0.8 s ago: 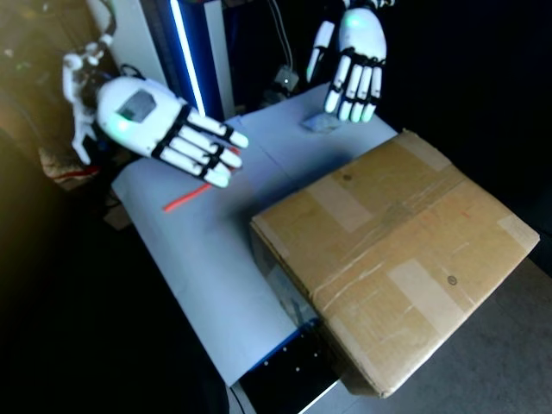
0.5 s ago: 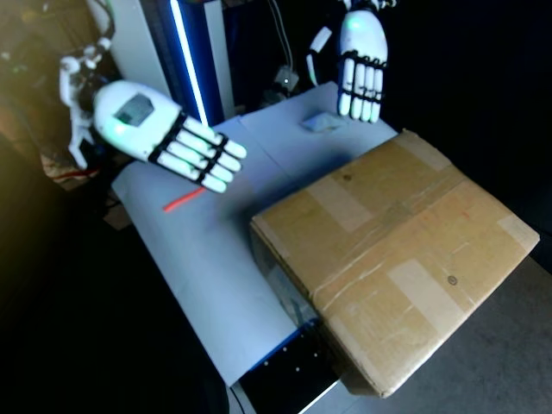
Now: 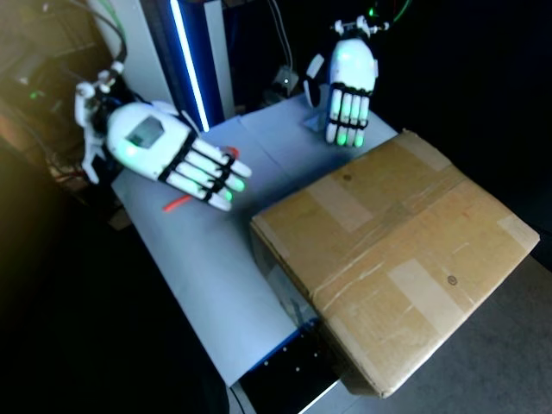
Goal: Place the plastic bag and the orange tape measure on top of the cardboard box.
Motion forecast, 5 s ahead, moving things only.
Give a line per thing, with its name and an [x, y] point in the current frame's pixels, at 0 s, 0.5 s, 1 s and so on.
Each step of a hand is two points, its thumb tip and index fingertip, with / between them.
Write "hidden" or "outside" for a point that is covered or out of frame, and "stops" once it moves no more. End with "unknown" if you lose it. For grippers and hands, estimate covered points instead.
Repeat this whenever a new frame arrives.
orange tape measure: [216, 168] [216, 168] [214, 168] [212, 168] [216, 164] [221, 158] [223, 154] [217, 154] [292, 156] [346, 185] [355, 191]
small white plastic bag: [323, 122] [323, 122] [325, 125] [327, 127] [345, 110] [368, 89] [392, 68] [420, 51] [449, 81] [438, 144] [431, 168]
left robot hand: [198, 133]/[250, 173] [204, 142]/[252, 178] [205, 150]/[247, 176] [207, 157]/[242, 175] [208, 152]/[244, 165] [210, 144]/[247, 154] [209, 138]/[249, 146] [200, 138]/[245, 152] [271, 166]/[314, 155] [335, 204]/[370, 200] [348, 214]/[389, 218]
right robot hand: [311, 106]/[330, 141] [308, 111]/[325, 148] [311, 117]/[323, 143] [313, 122]/[320, 137] [329, 107]/[340, 118] [349, 86]/[364, 94] [369, 66]/[388, 73] [392, 48]/[407, 58] [415, 75]/[433, 91] [415, 130]/[435, 155] [415, 147]/[435, 174]

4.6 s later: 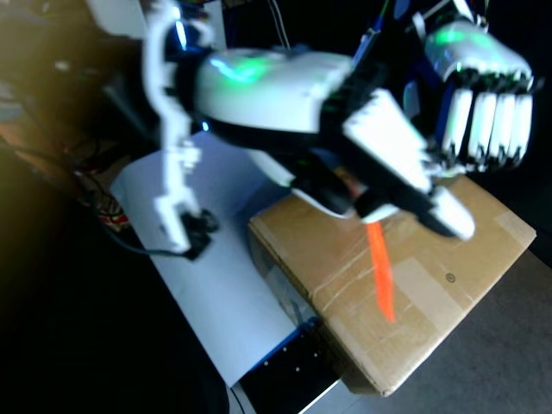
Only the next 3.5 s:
small white plastic bag: [434, 157] [431, 170] [428, 183] [424, 197] [427, 198] stops
left robot hand: [347, 212]/[379, 211] [348, 215]/[392, 220] [349, 217]/[404, 228] [350, 220]/[416, 236] [331, 184]/[430, 155] [312, 148]/[444, 73] outside outside
right robot hand: [414, 142]/[434, 169] [415, 148]/[436, 175] [417, 154]/[438, 182] [418, 160]/[440, 188] outside outside outside outside

